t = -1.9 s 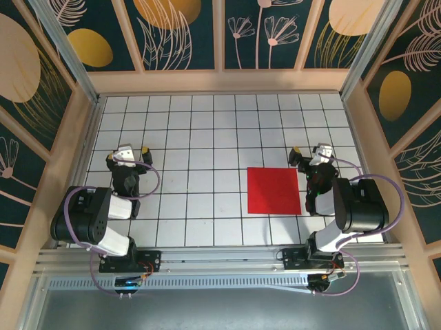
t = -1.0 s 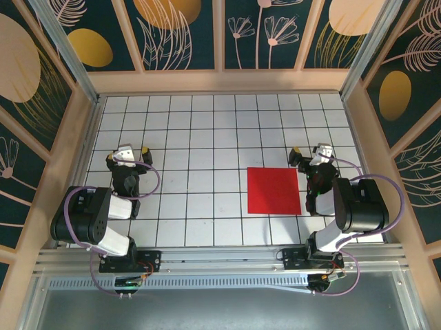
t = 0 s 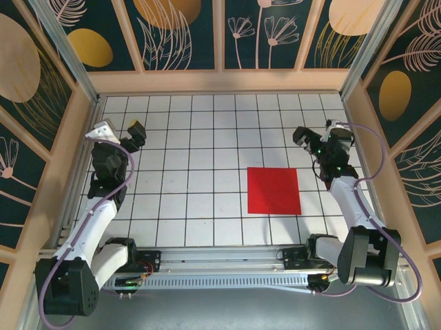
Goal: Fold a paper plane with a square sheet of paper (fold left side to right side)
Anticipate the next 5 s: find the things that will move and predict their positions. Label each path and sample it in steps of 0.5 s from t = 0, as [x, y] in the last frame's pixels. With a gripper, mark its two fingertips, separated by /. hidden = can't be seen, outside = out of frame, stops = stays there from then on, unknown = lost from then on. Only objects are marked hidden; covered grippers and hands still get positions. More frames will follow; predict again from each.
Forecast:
red square paper: [274, 190] [274, 190] [271, 190] [259, 186] [240, 171] [230, 164] stops
robot's left gripper: [110, 131]/[134, 122] [147, 161]/[161, 149] [153, 162]/[166, 150] [155, 160]/[169, 148] [158, 161]/[172, 149] [161, 162]/[176, 151] [169, 163]/[182, 153] [196, 159]/[203, 155] [210, 167]/[215, 165] [210, 172]/[214, 170] [210, 173]/[214, 171]
robot's right gripper: [299, 131]/[318, 140] [261, 164]/[275, 172] [254, 175]/[267, 183] [241, 170]/[254, 178] [224, 156]/[236, 164] [213, 150]/[226, 157] [216, 149]/[231, 154] [237, 138]/[257, 142] [237, 142]/[257, 144] [234, 144]/[254, 144] [230, 146]/[251, 146]

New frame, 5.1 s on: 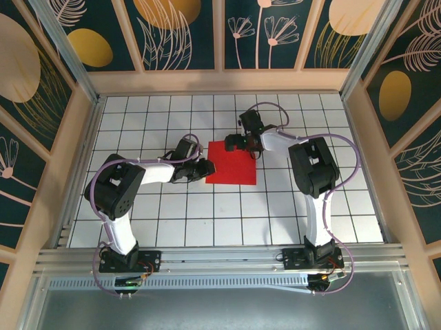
red square paper: [232, 162] [230, 162] [229, 162] [228, 162] [230, 157] [240, 146] [240, 155] [230, 142] [230, 142] [231, 147] [232, 154]
robot's left gripper: [210, 173]/[214, 171] [210, 172]/[214, 171] [210, 172]/[214, 170] [207, 169]/[215, 166] [185, 154]/[196, 147] [183, 139]/[194, 134] [184, 135]/[195, 133] [205, 152]/[213, 149] [214, 141]/[221, 138] [215, 148]/[221, 147] [216, 165]/[222, 164]
robot's right gripper: [229, 147]/[250, 146] [229, 155]/[245, 154] [230, 157]/[244, 156] [230, 158]/[238, 157] [232, 152]/[237, 153] [238, 139]/[243, 139] [242, 131]/[246, 131] [253, 143]/[267, 144] [253, 137]/[268, 138] [253, 135]/[270, 137] [239, 137]/[256, 137]

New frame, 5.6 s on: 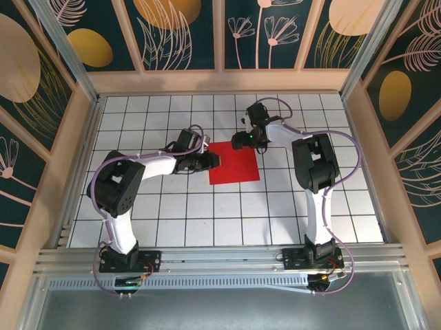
red square paper: [233, 162] [232, 162] [230, 162] [230, 162] [240, 148] [246, 131] [242, 128] [236, 131] [233, 137] [226, 160] [221, 167]
robot's left gripper: [215, 165]/[219, 163] [213, 174]/[216, 173] [213, 173]/[216, 172] [212, 171]/[218, 169] [188, 153]/[198, 148] [192, 135]/[201, 135] [209, 122]/[216, 128] [218, 123]/[220, 126] [217, 127]/[217, 127] [208, 162]/[208, 162] [203, 163]/[203, 163]
robot's right gripper: [236, 147]/[252, 145] [233, 149]/[250, 147] [230, 157]/[241, 155] [231, 160]/[236, 160] [236, 147]/[240, 148] [245, 124]/[246, 124] [239, 128]/[239, 127] [238, 129]/[238, 128] [240, 126]/[244, 124] [245, 145]/[252, 147] [242, 158]/[242, 158]

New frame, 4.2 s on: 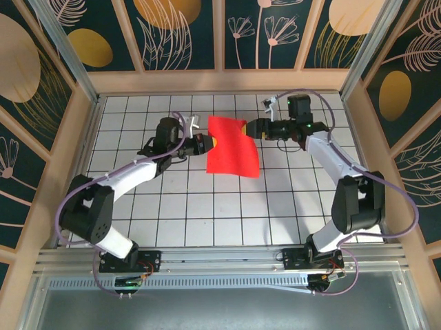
red square paper: [232, 146] [222, 169] [221, 166] [223, 166] [226, 165] stops
robot's left gripper: [215, 141]/[215, 141] [204, 165]/[204, 165] [203, 162]/[203, 162] [205, 161]/[211, 159] [213, 153]/[222, 150] [220, 154]/[228, 151] [224, 152]/[228, 151] stops
robot's right gripper: [242, 131]/[249, 132] [243, 149]/[248, 150] [241, 161]/[241, 161] [241, 164]/[241, 164] [241, 164]/[241, 164] [240, 163]/[240, 163] [238, 163]/[238, 163] [239, 164]/[240, 164] [238, 154]/[243, 158] [231, 160]/[235, 164] [230, 159]/[231, 161]

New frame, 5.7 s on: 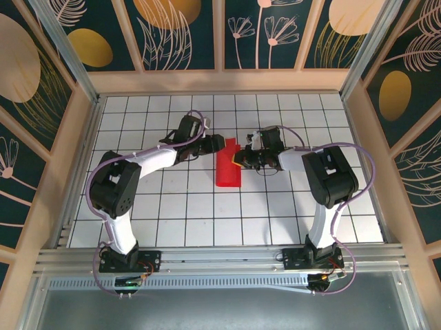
robot's left gripper: [214, 146]/[223, 143] [213, 158]/[223, 155] [214, 160]/[225, 157] [216, 160]/[225, 158] stops
robot's right gripper: [232, 161]/[232, 161] [234, 163]/[234, 163] [235, 163]/[235, 163] [235, 164]/[235, 164] [238, 162]/[244, 164] [249, 153]/[256, 156] [249, 153]/[256, 156] [248, 153]/[256, 156] [247, 154]/[255, 157] [244, 155]/[249, 158] [241, 160]/[243, 161]

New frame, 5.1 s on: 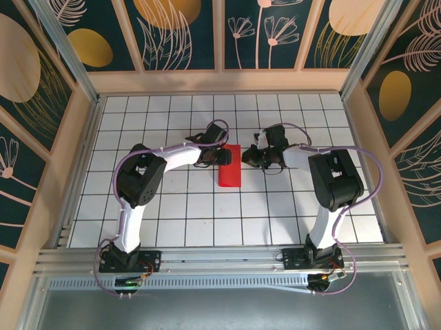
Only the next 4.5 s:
robot's left gripper: [215, 160]/[227, 160] [215, 160]/[227, 160] [215, 160]/[228, 160] [209, 149]/[219, 149] [228, 159]/[228, 159] [223, 168]/[223, 168] [216, 168]/[216, 168] [215, 164]/[215, 164] [227, 166]/[227, 166] [226, 168]/[226, 168]

